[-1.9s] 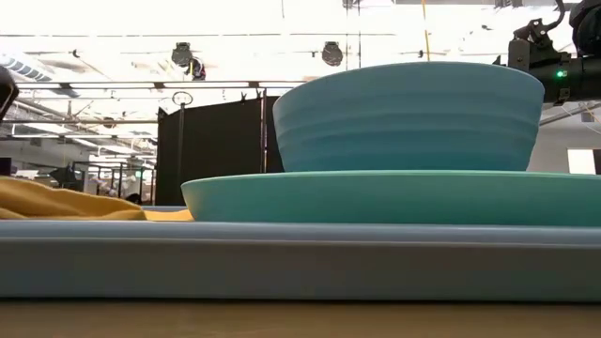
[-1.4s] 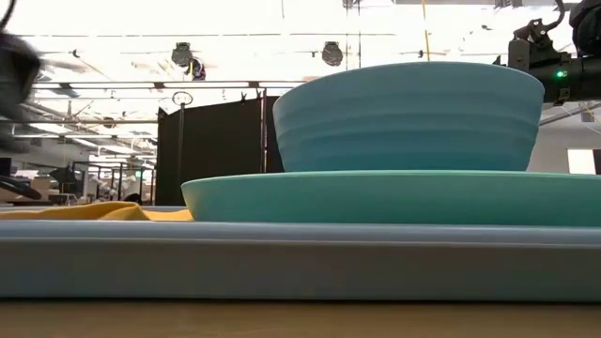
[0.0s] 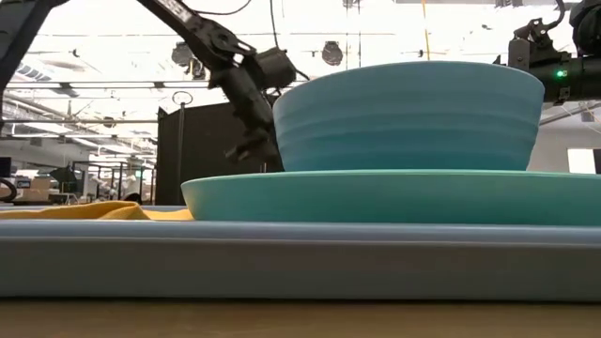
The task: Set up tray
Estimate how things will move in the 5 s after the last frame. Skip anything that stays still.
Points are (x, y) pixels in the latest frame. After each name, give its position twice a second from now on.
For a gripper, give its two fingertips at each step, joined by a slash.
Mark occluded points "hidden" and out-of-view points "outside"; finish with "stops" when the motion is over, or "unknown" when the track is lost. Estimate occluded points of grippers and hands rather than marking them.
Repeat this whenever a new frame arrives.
robot's left gripper: (289, 177)/(296, 173) (290, 206)/(306, 197) (289, 210)/(305, 202) (308, 198)/(323, 188) (305, 77)/(309, 64) (276, 101)/(278, 90) (270, 112)/(273, 103) (267, 117)/(269, 109) (260, 127)/(264, 119) stops
robot's right gripper: (449, 119)/(451, 122) (449, 119)/(451, 122) (449, 119)/(451, 122) (449, 119)/(451, 122) (449, 116)/(451, 119) (462, 63)/(460, 76) (451, 96)/(452, 108) (423, 104)/(430, 111) (326, 164)/(328, 165) (301, 182)/(301, 182) (303, 213)/(303, 213)

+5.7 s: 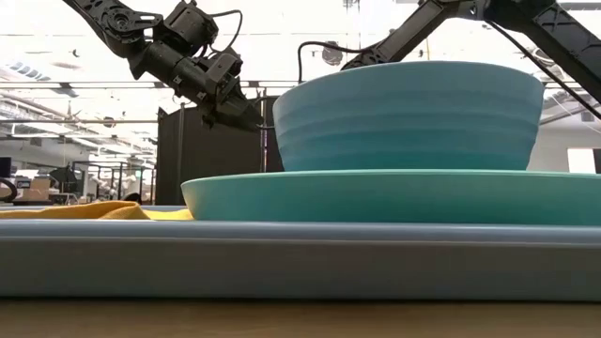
robot's left gripper: (259, 130)/(263, 122) (259, 130)/(263, 122) (259, 130)/(263, 122) (258, 130)/(263, 122) (253, 144)/(259, 135) (272, 187)/(282, 178) (275, 197)/(288, 192) (273, 215)/(288, 211) (274, 220)/(289, 216) (280, 220)/(281, 220) (290, 197)/(290, 197)
robot's right gripper: (307, 227)/(307, 227) (296, 223)/(296, 223) (307, 230)/(307, 230) (288, 229)/(288, 229) (285, 181)/(285, 181) (301, 33)/(302, 36) (375, 22)/(376, 27) (389, 21)/(389, 27) (387, 22)/(388, 28) (387, 25)/(388, 30) (387, 32)/(388, 36)

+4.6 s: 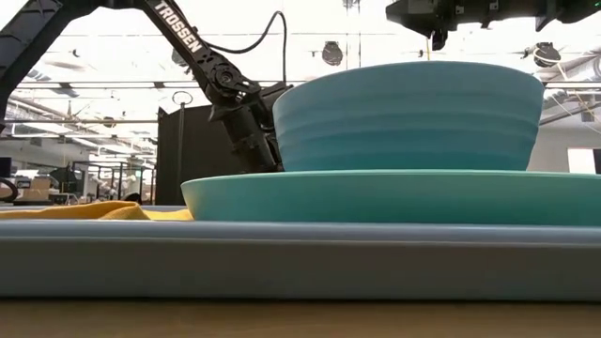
yellow cloth napkin: (96, 214) (96, 214) (96, 214) (96, 214) (96, 214) (104, 213) (135, 208) stops
orange-handled fork: hidden hidden hidden (139, 125) (96, 173) (68, 199) hidden hidden hidden hidden hidden
green plate: (400, 199) (400, 199) (400, 199) (400, 199) (400, 199) (404, 199) (422, 199) stops
blue ribbed bowl: (408, 124) (408, 124) (408, 124) (408, 124) (408, 124) (414, 125) (435, 130) (440, 131) stops
robot's left gripper: (282, 220)/(283, 220) (289, 177)/(290, 177) (214, 125)/(215, 125) (151, 123)/(151, 123) (106, 168)/(106, 168) (89, 210)/(89, 210) (86, 225)/(91, 222) (94, 169)/(104, 161) (96, 197)/(107, 194) (102, 199)/(123, 188) (123, 190)/(142, 177)

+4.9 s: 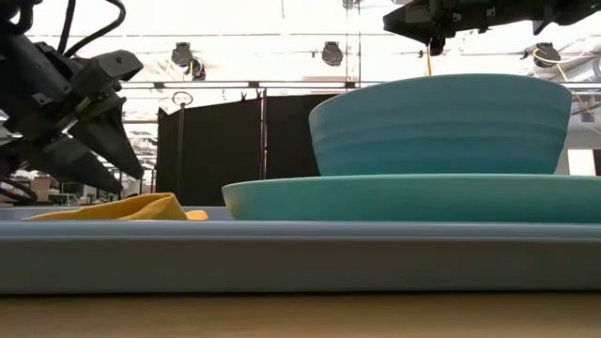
orange-handled fork: hidden hidden hidden hidden (93, 212) (85, 211) (81, 211) (82, 213) (92, 212) stops
robot's left gripper: (121, 190)/(140, 176) (127, 197)/(147, 186) (128, 215)/(146, 201) (142, 203)/(143, 203) (124, 203)/(124, 203) (129, 184)/(129, 184) (115, 191)/(115, 191) (104, 199)/(105, 199) (103, 201)/(113, 193) (116, 165)/(125, 158) (167, 146)/(173, 142)
robot's right gripper: (384, 35)/(385, 40) (384, 35)/(385, 40) (384, 35)/(385, 40) (384, 35)/(385, 40) (384, 35)/(385, 40) (384, 35)/(385, 40) (384, 36)/(385, 41) (384, 36)/(385, 41) (384, 37)/(385, 42) (384, 38)/(385, 42) (390, 49)/(391, 53)

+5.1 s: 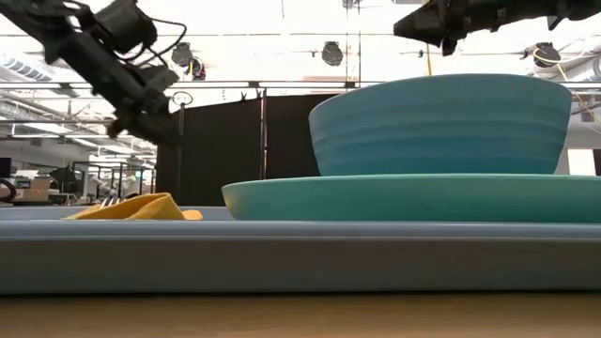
orange-handled spoon: hidden hidden hidden hidden hidden (253, 156) (216, 127) (164, 120) (127, 148) (118, 193) (93, 194)
robot's left gripper: (178, 147)/(184, 143) (213, 176)/(218, 174) (238, 194)/(241, 194) (226, 217)/(229, 218) (224, 219)/(225, 219) (249, 185)/(250, 185) (225, 114)/(226, 113) (198, 119)/(199, 117) (152, 160)/(154, 158) (142, 190)/(144, 189) (113, 192)/(116, 191)
robot's right gripper: (394, 42)/(395, 46) (430, 29)/(429, 33) (431, 33)/(431, 38) (431, 36)/(431, 40) (431, 35)/(431, 40) (431, 36)/(431, 41) (431, 39)/(431, 44) (431, 31)/(431, 37) (431, 31)/(431, 37) (433, 25)/(431, 31) (433, 26)/(431, 32)

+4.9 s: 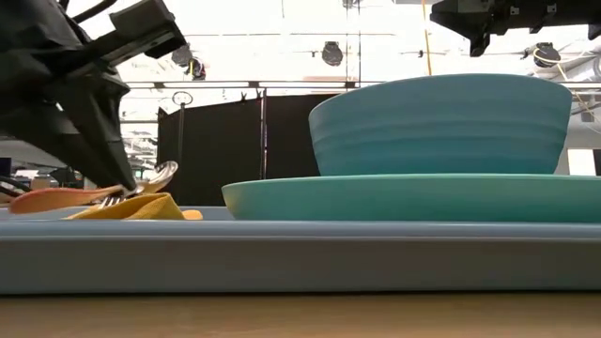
orange-handled spoon: (92, 193) (95, 197) (92, 194) (155, 214) stops
robot's left gripper: (119, 191)/(121, 190) (119, 192)/(121, 191) (116, 197)/(126, 192) (137, 188)/(146, 182) (173, 200)/(181, 198) (154, 180)/(161, 178) (153, 198)/(159, 196) (170, 200)/(176, 194) (177, 195)/(187, 178) (166, 202)/(176, 184) (170, 205)/(182, 187)
robot's right gripper: (433, 26)/(431, 32) (433, 25)/(431, 32) (433, 25)/(431, 32) (433, 26)/(431, 32) (433, 25)/(431, 32) (433, 25)/(431, 32) (433, 25)/(431, 31) (426, 32)/(425, 39) (420, 31)/(420, 37) stops

